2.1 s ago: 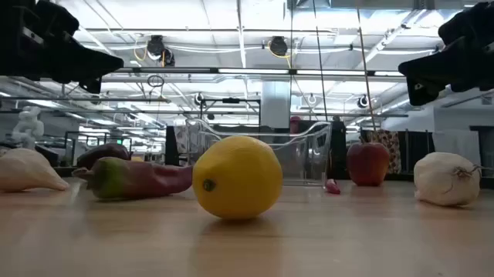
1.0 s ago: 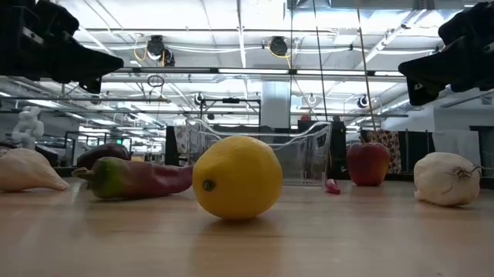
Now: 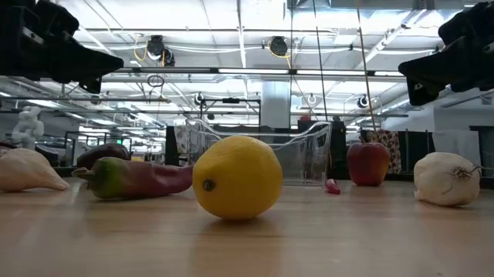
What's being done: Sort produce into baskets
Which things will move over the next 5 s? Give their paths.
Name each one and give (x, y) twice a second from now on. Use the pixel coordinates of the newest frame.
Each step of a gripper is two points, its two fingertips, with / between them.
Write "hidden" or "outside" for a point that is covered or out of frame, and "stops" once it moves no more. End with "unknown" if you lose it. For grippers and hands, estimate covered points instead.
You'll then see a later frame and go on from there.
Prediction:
robot's left gripper: (121, 65)/(120, 64) (121, 65)/(121, 65) (121, 65)/(120, 64) (121, 65)/(121, 64) (121, 65)/(120, 64) (121, 65)/(120, 65) (121, 65)/(121, 64) (121, 65)/(120, 64) (127, 46)/(127, 46) outside outside

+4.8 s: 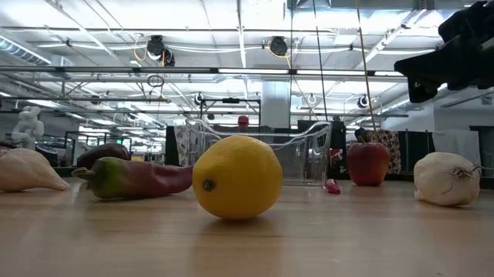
robot's left gripper: outside (145, 7)/(145, 7) (161, 26)/(161, 26) (168, 31)/(167, 31) (179, 39)/(179, 39) (183, 56)/(184, 55) (142, 95)/(143, 92) (135, 99)/(136, 101) (134, 119)/(132, 120) (141, 141)/(135, 140) (136, 156)/(131, 154)
robot's right gripper: (395, 66)/(395, 66) (388, 68)/(388, 68) outside (365, 87)/(365, 87) (365, 110)/(366, 110) (362, 109)/(363, 109) (361, 115)/(362, 115) (360, 114)/(361, 114) (355, 109)/(356, 109) stops

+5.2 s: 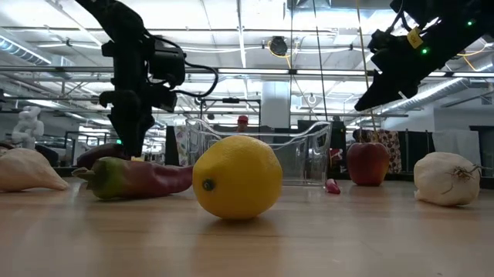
dark red apple: (103, 159) (101, 159) (98, 159) (103, 153) (142, 115) (198, 65) (225, 74) (242, 80) hidden hidden hidden
robot's left gripper: (135, 156)/(130, 154) (132, 156)/(127, 154) (122, 155)/(121, 155) (127, 149)/(126, 149) (159, 102)/(159, 101) (207, 33)/(207, 32) (231, 27)/(232, 26) (244, 89)/(245, 88) (237, 119)/(237, 119) (233, 136)/(234, 136) (227, 141)/(231, 141)
robot's right gripper: (355, 109)/(356, 109) (355, 109)/(356, 109) (355, 109)/(356, 109) (355, 109)/(356, 109) (355, 109)/(356, 109) (353, 106)/(354, 106) (351, 104)/(352, 105) (349, 103)/(349, 103) (333, 79)/(333, 79) (333, 81)/(334, 81) (334, 83)/(335, 83)

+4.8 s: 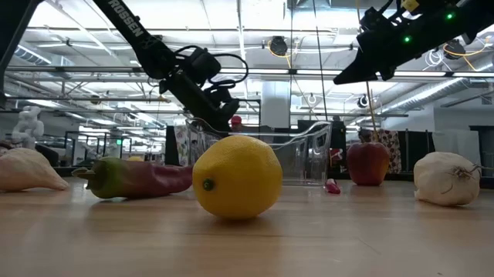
red and yellow apple: (368, 164) (368, 164) (368, 164) (368, 164) (368, 164) (368, 164) (367, 164) (360, 155) (337, 110) (311, 88) (289, 116)
robot's left gripper: (229, 140)/(232, 140) (229, 124)/(233, 123) (212, 95)/(216, 94) (189, 122)/(191, 121) (179, 111)/(181, 110) (178, 105)/(180, 104) (178, 105)/(180, 104) (178, 105)/(181, 104) (179, 105)/(181, 104) (183, 101)/(185, 100) (184, 100)/(186, 99)
robot's right gripper: (333, 82)/(334, 82) (334, 83)/(335, 84) (336, 88)/(337, 88) (352, 111)/(353, 111) (355, 134)/(358, 133) (358, 138)/(360, 137) (359, 142)/(360, 142) (356, 145)/(356, 144) (328, 92)/(328, 92) (310, 64)/(310, 64) (285, 100)/(285, 100)

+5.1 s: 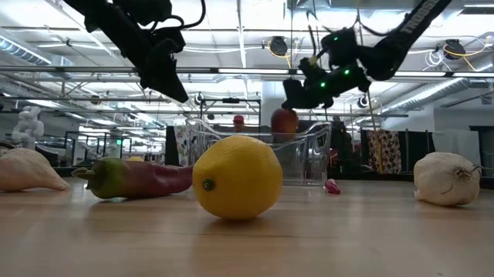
red and yellow apple: (284, 125) (283, 154) (283, 159) (278, 163) (271, 164) (274, 164) (279, 163) stops
robot's left gripper: (184, 100)/(186, 99) (181, 102)/(183, 100) (180, 103)/(181, 101) (177, 106)/(178, 104) (176, 106)/(177, 105) (175, 106)/(177, 105) (152, 123)/(154, 123) (138, 139)/(140, 140) (132, 141)/(136, 143) (116, 134)/(131, 139) (113, 136)/(137, 142)
robot's right gripper: (282, 107)/(282, 107) (281, 132)/(281, 132) (283, 136)/(283, 136) (281, 118)/(285, 118) (309, 79)/(311, 81) (312, 78)/(313, 79) (318, 82)/(319, 84) stops

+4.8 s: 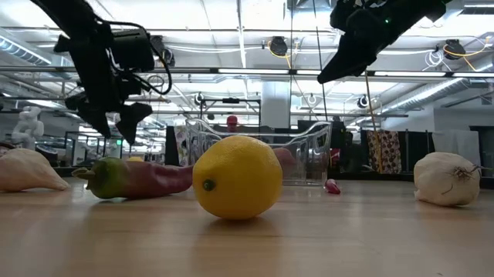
small yellow fruit: (135, 167) (135, 167) (135, 167) (135, 167) hidden hidden (184, 100) (212, 110) (239, 120) hidden hidden
robot's left gripper: (110, 136)/(133, 142) (112, 142)/(137, 149) (115, 159)/(139, 169) (121, 163)/(141, 173) (129, 162)/(142, 170) (135, 152)/(148, 160) (191, 84)/(203, 83) (232, 83)/(242, 78) (239, 119)/(249, 118) (243, 127)/(255, 126) (241, 109)/(255, 105)
robot's right gripper: (317, 79)/(317, 81) (317, 79)/(317, 81) (316, 78)/(316, 80) (317, 79)/(317, 81) (317, 79)/(317, 81) (317, 79)/(317, 81) (317, 79)/(317, 81) (317, 80)/(317, 82) (319, 85)/(320, 85) (319, 86)/(319, 86) (324, 87)/(324, 87)

